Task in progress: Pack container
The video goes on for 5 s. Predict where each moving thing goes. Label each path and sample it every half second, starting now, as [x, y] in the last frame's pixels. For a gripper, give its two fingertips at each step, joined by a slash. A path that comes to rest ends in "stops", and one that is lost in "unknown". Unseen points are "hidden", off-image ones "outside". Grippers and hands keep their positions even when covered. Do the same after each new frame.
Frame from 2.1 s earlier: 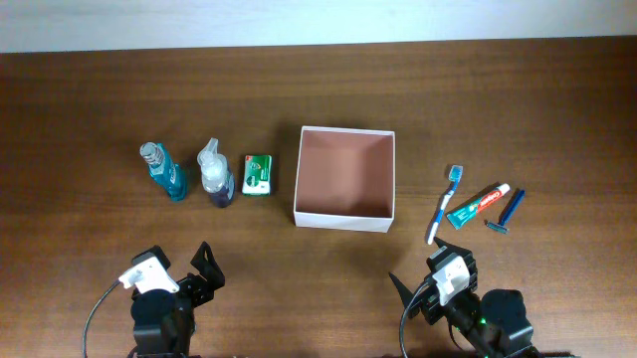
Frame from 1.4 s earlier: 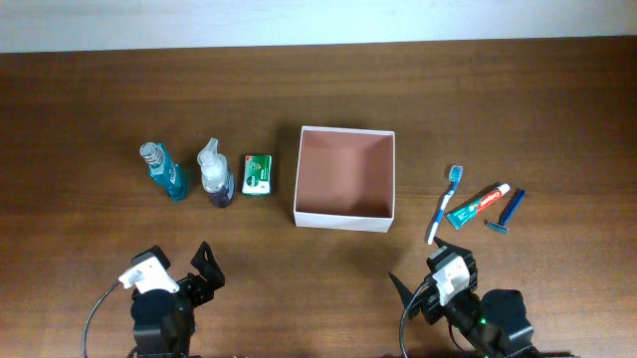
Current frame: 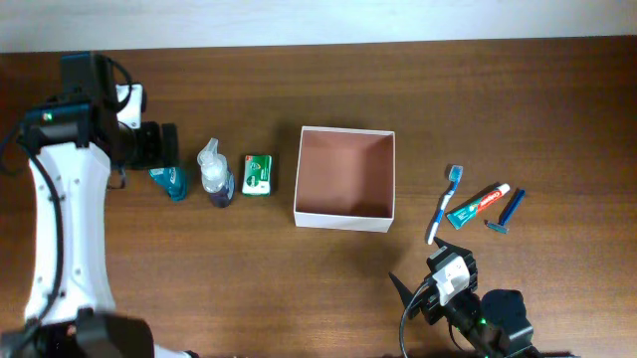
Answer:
teal mouthwash bottle: [165, 173] [165, 173] [154, 176] [230, 171] [305, 166] [366, 161] [372, 155] stops
clear pump bottle with purple liquid: [216, 175] [216, 175] [216, 175] [216, 175] [216, 175] [216, 175] [216, 175] hidden [216, 175] [217, 175] [239, 168]
robot's left gripper: [119, 163]/[174, 155] [129, 165]/[174, 163] [147, 168]/[161, 167] [151, 104]/[173, 105] [316, 121]/[334, 128] [359, 149]/[374, 157] [341, 151]/[380, 173] [270, 108]/[321, 125] [180, 139]/[232, 142] [199, 172]/[235, 176] [210, 179]/[224, 180]

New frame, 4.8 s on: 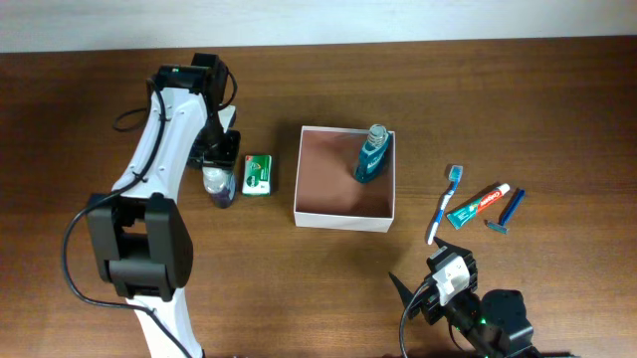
clear pump bottle with purple liquid: [218, 175] [271, 158] [325, 142] [340, 144] [341, 151] stops
green soap box: [257, 175] [257, 175] [257, 175] hidden hidden [257, 175] [257, 175] [257, 175] [255, 176] [252, 178] [282, 146]
robot's left gripper: [209, 171]/[227, 172] [214, 149]/[232, 150] [319, 119]/[338, 128] [332, 131]/[349, 138] [315, 139]/[358, 158] [258, 95]/[314, 115] [141, 94]/[217, 102] [213, 146]/[263, 146] [239, 187]/[273, 186] [245, 191]/[264, 191] [267, 121]/[292, 124]

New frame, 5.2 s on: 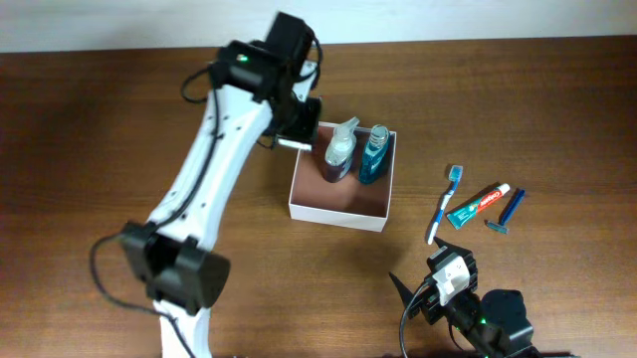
green soap box: [298, 130] [307, 153] [310, 165] [315, 181] stops
robot's left gripper: [288, 131]/[313, 135] [297, 155]/[320, 158] [303, 163]/[326, 164] [276, 181]/[315, 184] [208, 132]/[269, 132] [128, 155]/[206, 149] [121, 162]/[199, 156] stops
robot's right gripper: [392, 273]/[432, 242] [392, 273]/[432, 242] [392, 273]/[432, 242] [392, 273]/[432, 242] [392, 273]/[432, 242] [385, 274]/[423, 240] [438, 226]/[496, 214] [418, 184]/[468, 184] [435, 186]/[467, 198] [428, 189]/[446, 197] [441, 202]/[441, 202]

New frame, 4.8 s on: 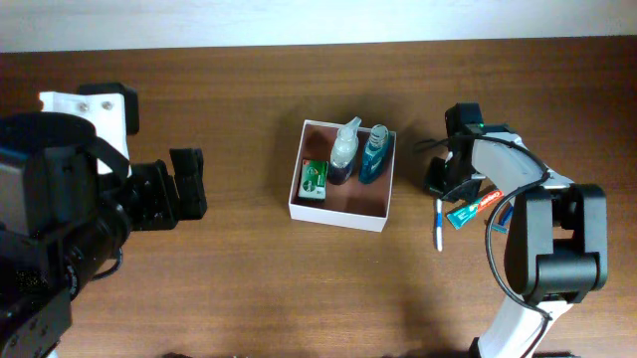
blue and white toothbrush: [439, 208] [435, 183] [353, 188] [339, 203] stops
teal and red toothpaste tube: [478, 206] [478, 206] [478, 206] [478, 206] [478, 206] [478, 206] [478, 202] [445, 194] [349, 186] [342, 203] [340, 205]
robot's right gripper: [438, 197]/[438, 197] [428, 169]/[428, 169] [332, 184]/[332, 184] [335, 198]/[347, 176] [456, 152]/[485, 160] [481, 185]/[504, 202] [479, 200]/[485, 204] [465, 147]/[465, 147] [342, 184]/[342, 184] [333, 190]/[337, 174] [463, 129]/[498, 136]

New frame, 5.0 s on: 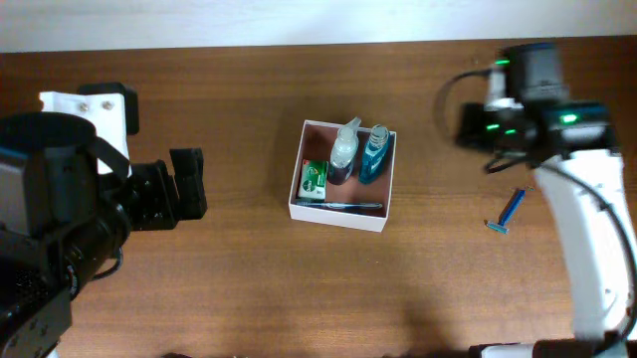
blue disposable razor: [508, 212] [508, 212] [509, 214] [511, 217] hidden hidden [331, 196] [335, 198] [341, 201] [346, 203] [346, 203]
robot's right gripper: [463, 129]/[498, 136] [512, 201]/[535, 221] [506, 212]/[512, 218] [503, 214]/[513, 224] [509, 227]/[509, 227] [427, 157]/[427, 157] [340, 185]/[341, 185] [339, 206]/[353, 169] [340, 175]/[385, 138] [488, 158]/[563, 142] [477, 228]/[544, 215]

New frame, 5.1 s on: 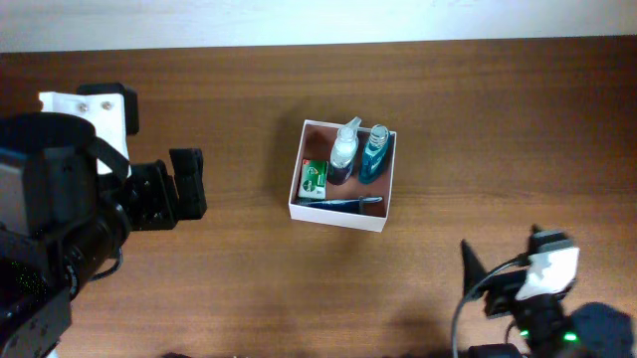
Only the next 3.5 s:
robot's left gripper: [121, 162]/[199, 156] [121, 162]/[200, 156] [121, 162]/[200, 156] [122, 161]/[200, 156] [91, 141]/[167, 125] [145, 215]/[202, 205] [166, 244]/[216, 235] [163, 243]/[213, 233]
robot's right gripper: [463, 240]/[525, 228] [432, 253]/[480, 243] stops

